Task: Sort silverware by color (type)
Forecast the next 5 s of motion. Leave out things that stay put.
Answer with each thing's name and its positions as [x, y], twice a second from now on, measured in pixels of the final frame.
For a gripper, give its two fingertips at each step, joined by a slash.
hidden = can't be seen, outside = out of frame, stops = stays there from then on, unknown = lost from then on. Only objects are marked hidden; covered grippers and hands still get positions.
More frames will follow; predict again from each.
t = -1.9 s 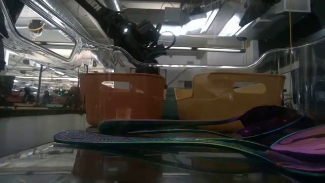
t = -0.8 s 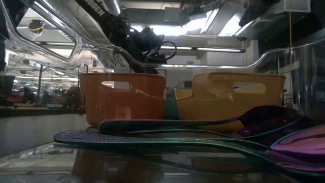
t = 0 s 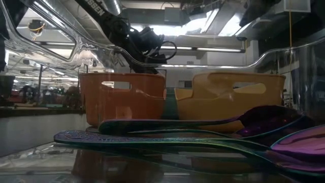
robot's left gripper: [164, 95]/[163, 96] [164, 69]/[164, 70] [138, 10]/[137, 8] outside [100, 15]/[98, 11] [103, 24]/[101, 21] [104, 24]/[102, 21] [104, 24]/[102, 21] [104, 24]/[102, 21] [110, 18]/[108, 14] outside
robot's right gripper: [243, 23]/[241, 25] [249, 33]/[248, 34] [257, 50]/[257, 50] [278, 93]/[277, 93] [287, 114]/[286, 113] [290, 125]/[290, 125] [292, 129]/[291, 128] [292, 129]/[292, 129] [286, 125]/[286, 125] [272, 107]/[272, 107] [237, 54]/[237, 54]

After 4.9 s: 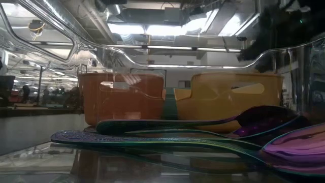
silver spoon with orange handle: hidden hidden hidden [206, 23] [192, 22] [188, 25] [188, 26] stops
robot's left gripper: [126, 2]/outside [153, 5]/[153, 1] [179, 5]/outside [186, 12]/[188, 8] [186, 15]/[188, 11] [186, 14]/[188, 10] [185, 14]/[187, 11] stops
robot's right gripper: [240, 61]/[240, 61] [229, 22]/[229, 22] [219, 13]/[219, 13] [205, 19]/[205, 19] [188, 15]/[188, 15] [184, 20]/[184, 20] [185, 21]/[185, 21] [185, 20]/[185, 20] [185, 20]/[185, 20] [183, 19]/[186, 22] [183, 19]/[187, 22]

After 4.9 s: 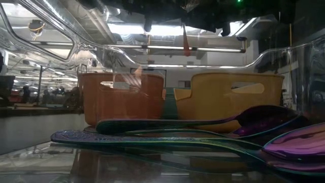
silver spoon with orange handle: [186, 27] [183, 26] [173, 28] [150, 38] [133, 56] hidden hidden hidden hidden hidden hidden
orange plastic basket: [123, 100] [123, 100] [123, 100] [123, 100] [123, 100] [123, 100] [120, 100] [114, 100] stops
robot's left gripper: [186, 13]/[186, 13] [184, 13]/[184, 13] [178, 18]/[178, 18] [160, 33]/[160, 33] [135, 63]/[135, 63] [136, 73]/[136, 73] [133, 96]/[134, 96] [134, 109]/[134, 108] [134, 109]/[135, 108] [134, 109]/[139, 106] [140, 81]/[144, 77]
robot's right gripper: [183, 19]/[187, 22] [188, 17]/[191, 21] [206, 24]/[208, 27] [213, 29]/[214, 31] stops

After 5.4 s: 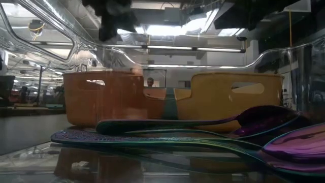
robot's left gripper: [139, 37]/[140, 32] outside outside outside [81, 8]/[79, 4] [78, 11]/[75, 7] [74, 9]/[70, 5] [73, 2]/outside [73, 7]/[69, 4] [81, 29]/[77, 27] [82, 36]/[79, 34]
robot's right gripper: [214, 24]/[215, 27] outside outside outside outside [281, 1]/[275, 7] [276, 9]/[268, 15] [270, 23]/[263, 28] [268, 34]/[261, 38] [268, 34]/[261, 38] [268, 41]/[261, 45]

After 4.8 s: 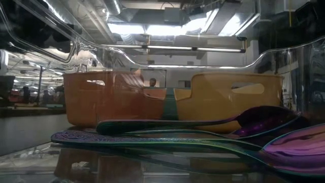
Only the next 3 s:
robot's left gripper: [82, 31]/[78, 28] [82, 45]/[78, 43] stops
robot's right gripper: [268, 34]/[261, 39] [269, 47]/[262, 51] stops

